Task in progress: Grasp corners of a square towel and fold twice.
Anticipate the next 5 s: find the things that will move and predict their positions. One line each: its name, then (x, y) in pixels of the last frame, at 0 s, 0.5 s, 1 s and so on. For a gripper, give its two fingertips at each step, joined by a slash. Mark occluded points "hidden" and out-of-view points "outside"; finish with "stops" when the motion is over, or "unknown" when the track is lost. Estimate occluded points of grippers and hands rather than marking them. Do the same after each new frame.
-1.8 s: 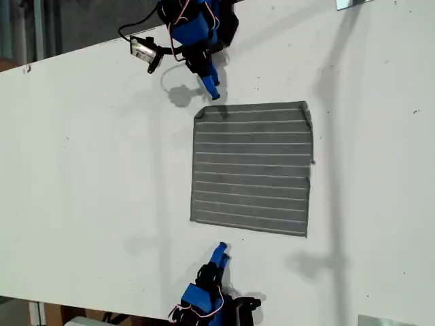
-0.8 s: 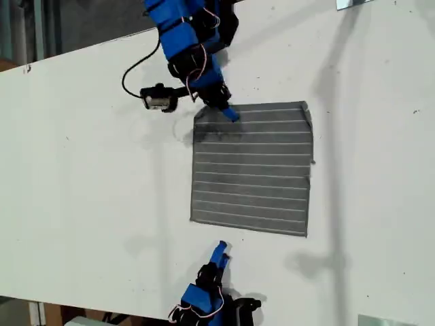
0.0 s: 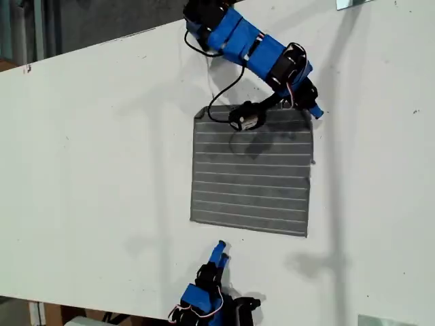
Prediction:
left gripper: (320, 116)/(300, 103) (323, 122)/(300, 107) (315, 121)/(299, 110) (306, 117)/(300, 112) (305, 117)/(300, 113) (304, 117)/(300, 113) (304, 117)/(300, 113) (304, 117)/(300, 113) (304, 117)/(300, 113) (304, 117)/(300, 113) (300, 116)/(297, 112)
right gripper: (222, 242)/(226, 255) (222, 242)/(226, 255) (222, 241)/(226, 254) (222, 240)/(226, 253) (226, 243)/(230, 255) (257, 237)/(256, 249) (292, 230)/(286, 241) (303, 224)/(292, 237) (304, 218)/(290, 234) (295, 220)/(289, 229) (289, 224)/(286, 229)

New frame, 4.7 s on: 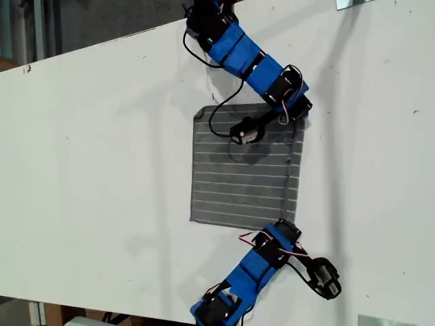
gray striped towel: (247, 166) (244, 168) (238, 170) (227, 170) (222, 172) stops
left gripper: (304, 117)/(300, 113) (297, 116)/(293, 112) (271, 118)/(267, 114) (236, 121)/(234, 117) (216, 121)/(215, 116) (203, 122)/(203, 117) (204, 123)/(203, 118) (205, 120)/(204, 115) (215, 116)/(214, 112) (231, 114)/(229, 109) (232, 117)/(228, 106)
right gripper: (291, 223)/(288, 228) (286, 226)/(284, 230) (272, 229)/(270, 233) (228, 225)/(225, 230) (206, 230)/(205, 235) (198, 226)/(197, 230) (198, 225)/(197, 229) (197, 223)/(196, 228) (208, 223)/(207, 228) (221, 223)/(219, 228) (224, 218)/(221, 232)

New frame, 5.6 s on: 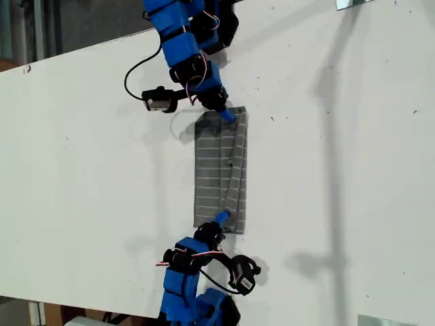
left gripper: (233, 121)/(226, 102) (231, 119)/(225, 98) (235, 116)/(229, 101) (237, 121)/(231, 107) (236, 123)/(231, 110) (239, 120)/(233, 109) (242, 117)/(236, 109) (241, 117)/(236, 108) (239, 118)/(234, 107) (237, 119)/(232, 106) (238, 125)/(231, 110)
right gripper: (228, 213)/(223, 236) (226, 213)/(222, 237) (226, 217)/(223, 236) (227, 219)/(223, 236) (227, 220)/(224, 237) (226, 222)/(224, 235) (225, 224)/(224, 234) (223, 225)/(222, 233) (220, 226)/(219, 232) (216, 226)/(215, 232) (202, 225)/(201, 231)

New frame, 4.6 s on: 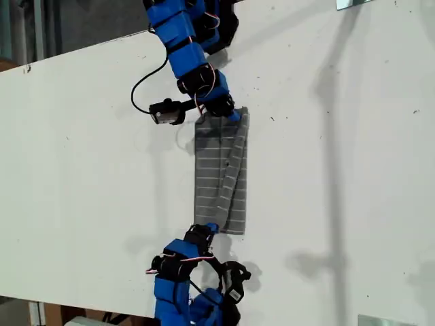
gray striped towel: (221, 171) (220, 172) (220, 172) (220, 172) (221, 170) (221, 170) (220, 170) (218, 170) (218, 170) (220, 169) (221, 148)
left gripper: (237, 120)/(231, 106) (238, 127)/(230, 111) (242, 128)/(233, 114) (245, 128)/(237, 117) (236, 120)/(234, 115) (221, 121)/(220, 116) (212, 126)/(210, 114) (206, 132)/(203, 112) (215, 127)/(211, 102) (226, 123)/(223, 107) (224, 100)/(221, 93)
right gripper: (215, 226)/(215, 232) (198, 225)/(198, 230) (199, 225)/(198, 230) (200, 225)/(200, 230) (201, 224)/(200, 230) (201, 224)/(200, 230) (200, 220)/(199, 232) (198, 214)/(197, 235) (197, 213)/(196, 239) (203, 211)/(202, 238) (212, 215)/(211, 241)

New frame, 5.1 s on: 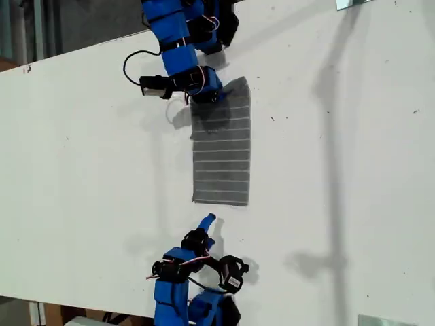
gray striped towel: (221, 145) (216, 129) (214, 115) (214, 129) (216, 139) (217, 145) stops
left gripper: (224, 97)/(221, 91) (209, 86)/(207, 76) (202, 78)/(202, 65) (192, 105)/(191, 96) (199, 140)/(197, 133) (179, 148)/(175, 130) (187, 131)/(188, 112) (206, 110)/(211, 92) (207, 102)/(216, 86) (208, 102)/(217, 86) (205, 101)/(213, 87)
right gripper: (213, 215)/(213, 241) (218, 215)/(219, 240) (218, 214)/(218, 239) (217, 213)/(216, 239) (217, 213)/(216, 238) (218, 213)/(216, 238) (219, 213)/(216, 237) (219, 213)/(215, 236) (211, 217)/(208, 241) (207, 240)/(215, 260) (209, 238)/(218, 253)

